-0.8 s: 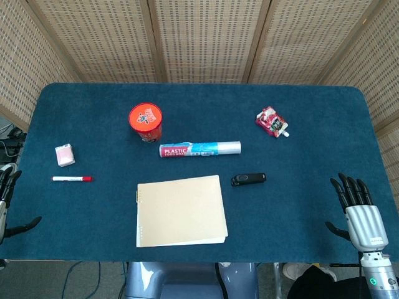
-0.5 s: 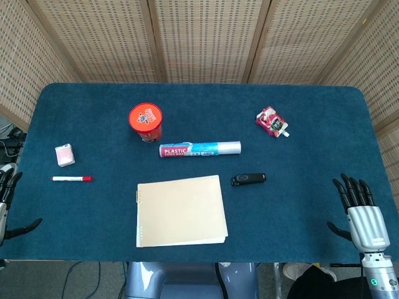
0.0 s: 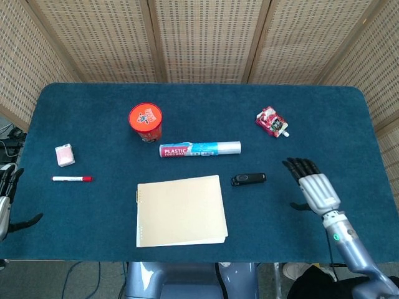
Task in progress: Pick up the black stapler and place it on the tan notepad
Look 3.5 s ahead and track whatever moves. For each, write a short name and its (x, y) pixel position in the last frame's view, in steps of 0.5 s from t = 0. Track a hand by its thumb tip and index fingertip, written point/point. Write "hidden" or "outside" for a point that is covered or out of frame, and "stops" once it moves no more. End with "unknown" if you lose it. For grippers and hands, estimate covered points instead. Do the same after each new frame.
black stapler: (248, 179) (248, 179) (248, 179) (247, 176) (236, 179) (207, 196) (185, 213) (182, 216)
left robot hand: (42, 214)/(23, 169) (44, 210)/(25, 166) (44, 209)/(26, 166) (45, 210)/(27, 166) (46, 210)/(28, 166) (46, 210)/(29, 167) (46, 211)/(30, 167) (47, 211)/(32, 168)
right robot hand: (290, 204)/(282, 161) (255, 191)/(245, 164) (244, 187)/(237, 169) (242, 184)/(236, 169) (232, 186)/(225, 173) (204, 202)/(192, 187) (179, 218)/(162, 201) (176, 221)/(155, 201)

